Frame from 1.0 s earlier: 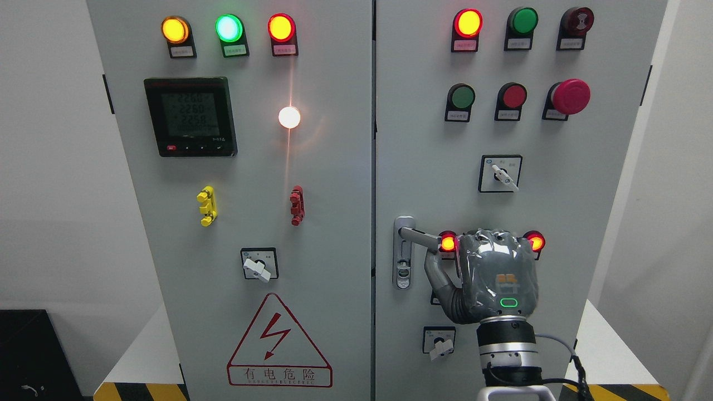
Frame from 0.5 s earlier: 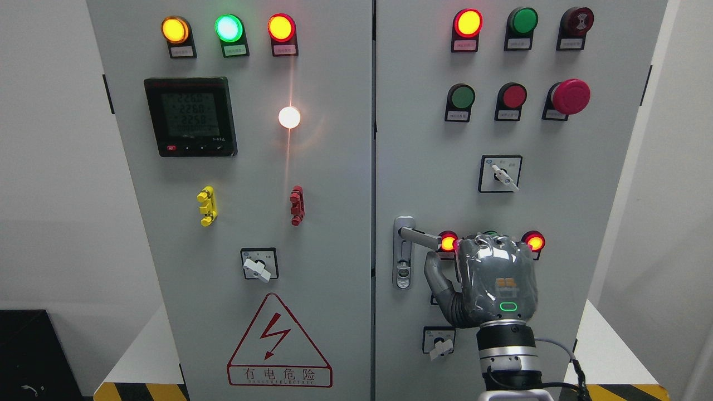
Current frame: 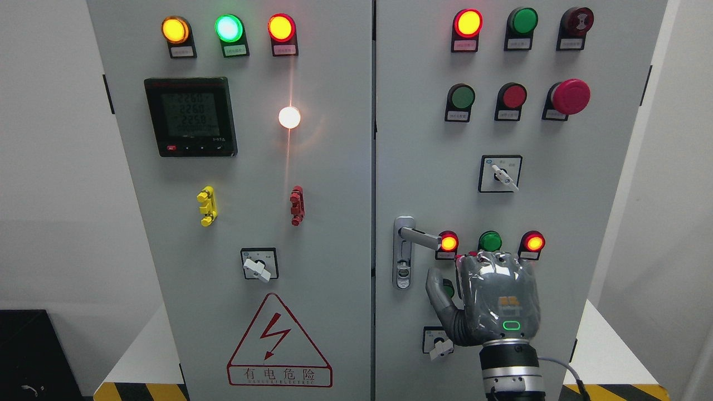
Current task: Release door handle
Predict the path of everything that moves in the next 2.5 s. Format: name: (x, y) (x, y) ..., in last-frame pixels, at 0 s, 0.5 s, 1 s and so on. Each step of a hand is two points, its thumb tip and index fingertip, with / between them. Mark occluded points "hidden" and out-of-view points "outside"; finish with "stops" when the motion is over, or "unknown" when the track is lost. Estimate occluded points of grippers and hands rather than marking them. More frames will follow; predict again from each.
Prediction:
gray robot hand: (432, 268)/(458, 260) (437, 286)/(462, 279) (442, 301)/(467, 290) (454, 303)/(475, 269) (470, 306)/(492, 251) (487, 310)/(516, 241)

